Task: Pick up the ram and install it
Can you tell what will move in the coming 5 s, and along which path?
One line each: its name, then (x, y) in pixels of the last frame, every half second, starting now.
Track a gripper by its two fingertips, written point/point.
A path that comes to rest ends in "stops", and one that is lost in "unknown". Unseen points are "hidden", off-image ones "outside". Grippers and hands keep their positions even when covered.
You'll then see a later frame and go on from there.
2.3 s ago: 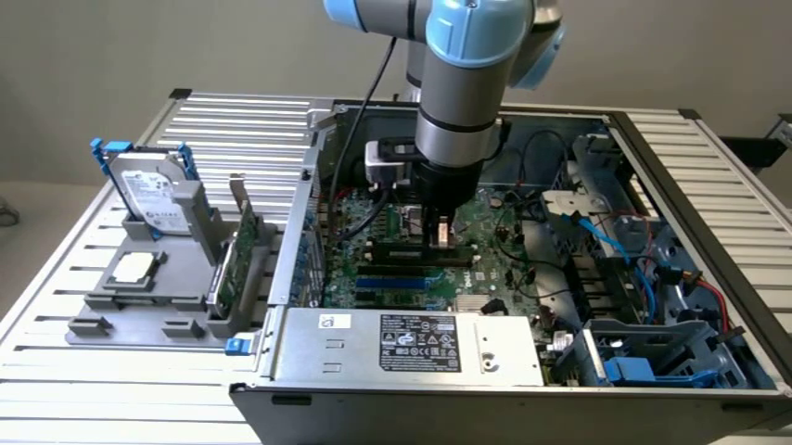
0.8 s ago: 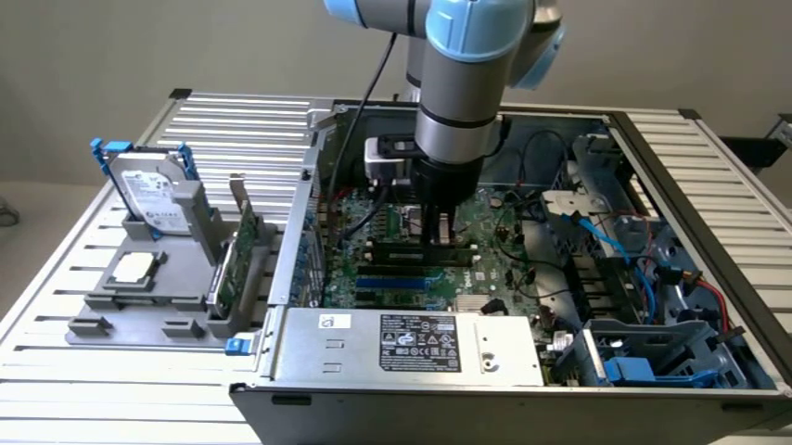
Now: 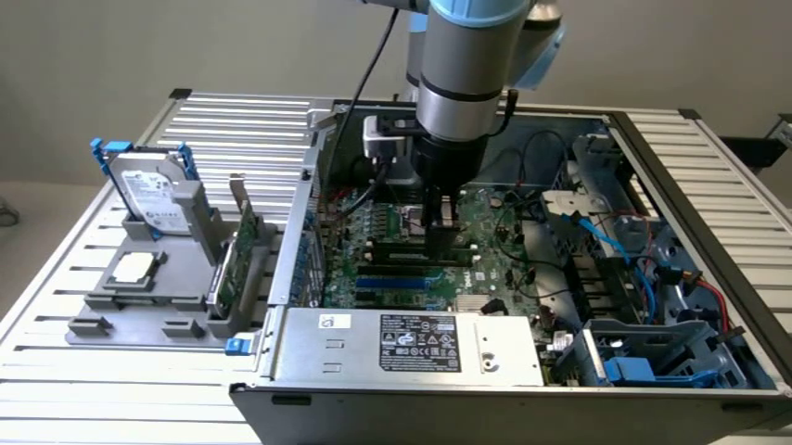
gripper: (427, 226)/(431, 253) (427, 224)/(431, 250) (428, 231)/(430, 244) (428, 237)/(429, 238) (429, 237)/(429, 237) (429, 237)/(429, 237) (428, 240)/(428, 240) stops

